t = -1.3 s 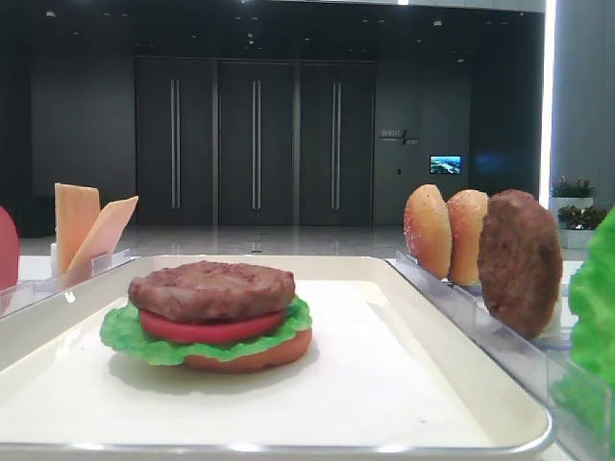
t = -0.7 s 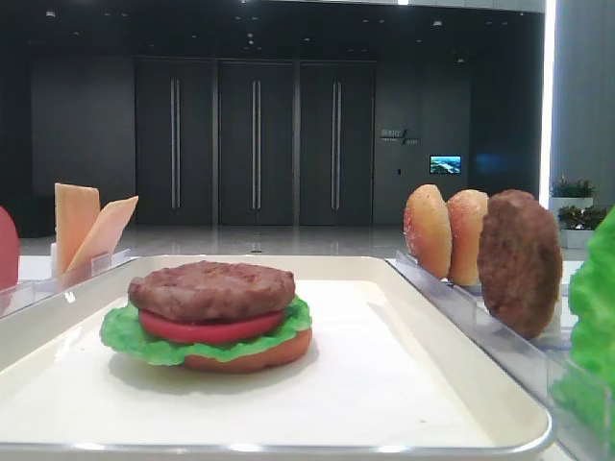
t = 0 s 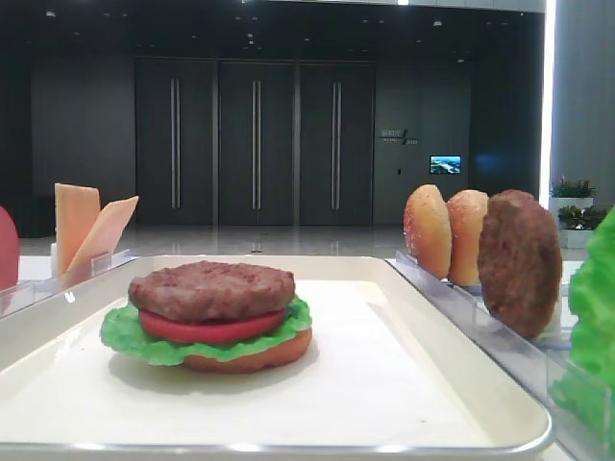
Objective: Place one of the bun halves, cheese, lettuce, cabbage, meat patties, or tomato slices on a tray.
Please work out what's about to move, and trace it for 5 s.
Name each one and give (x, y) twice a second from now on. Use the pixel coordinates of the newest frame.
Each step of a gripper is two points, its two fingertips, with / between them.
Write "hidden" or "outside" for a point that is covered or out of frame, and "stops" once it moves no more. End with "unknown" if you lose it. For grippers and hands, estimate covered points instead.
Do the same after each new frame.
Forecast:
orange cheese slice: (100, 242) (100, 242) (100, 242) (100, 242) (100, 242) (91, 207) (79, 161) (101, 123) (256, 112) (243, 182) (227, 211)
robot's left gripper: outside outside (93, 115)/(135, 110) (127, 141)/(171, 138) (101, 185)/(149, 184) (108, 232)/(116, 232) (133, 120)/(136, 120) (64, 107)/(69, 106) (261, 100)/(264, 97) (253, 162)/(256, 158) (229, 190)/(233, 187)

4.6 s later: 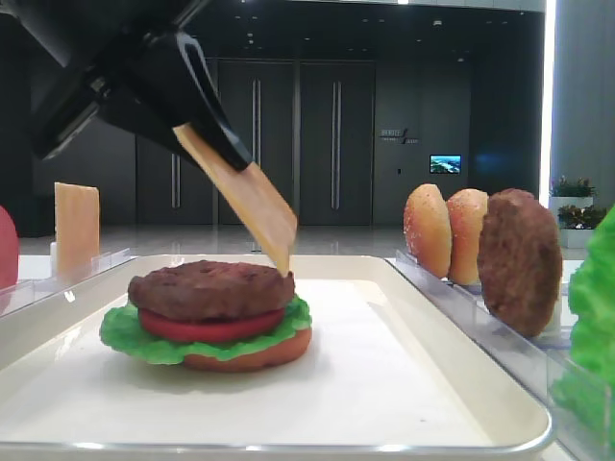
orange cheese slice: (240, 196) (225, 215) (223, 240) (213, 240) (207, 253) (201, 267) (198, 274) stops
robot's left gripper: (244, 175)/(248, 172) (229, 190)/(233, 187) (224, 219)/(228, 216) (195, 234)/(244, 196) (33, 161)/(95, 127) outside outside stops

